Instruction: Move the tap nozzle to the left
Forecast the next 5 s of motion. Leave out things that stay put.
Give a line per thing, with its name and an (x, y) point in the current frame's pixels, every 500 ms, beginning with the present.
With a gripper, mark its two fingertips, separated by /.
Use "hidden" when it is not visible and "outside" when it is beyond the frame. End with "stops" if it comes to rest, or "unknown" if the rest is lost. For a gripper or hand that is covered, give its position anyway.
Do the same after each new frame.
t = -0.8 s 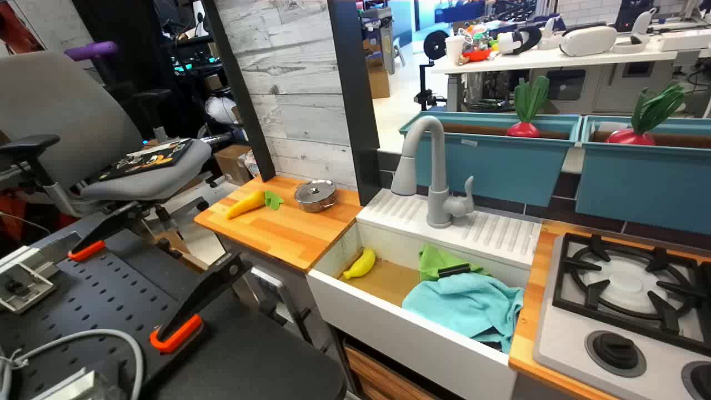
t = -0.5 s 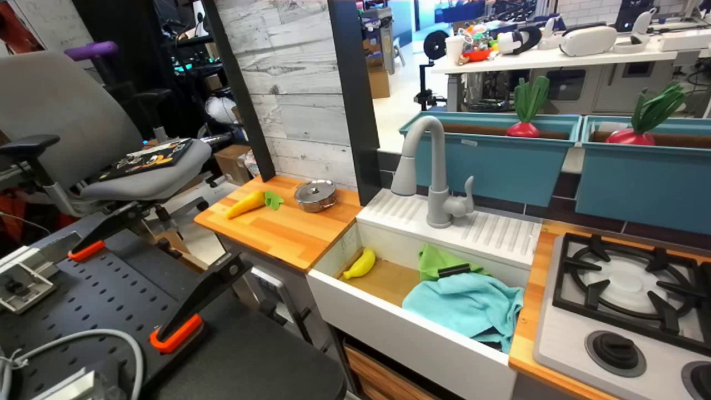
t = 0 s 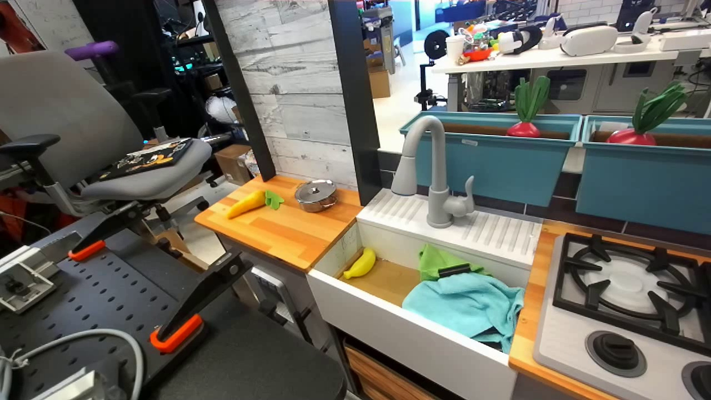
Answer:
black robot gripper: outside (210, 29)/(264, 27) (280, 82)/(335, 88) (343, 133)/(397, 146) (368, 154)/(421, 172) (384, 165)/(410, 173) (383, 162)/(401, 170) (379, 158)/(392, 167) (360, 146)/(377, 160) (337, 133)/(361, 152) (314, 121)/(344, 143)

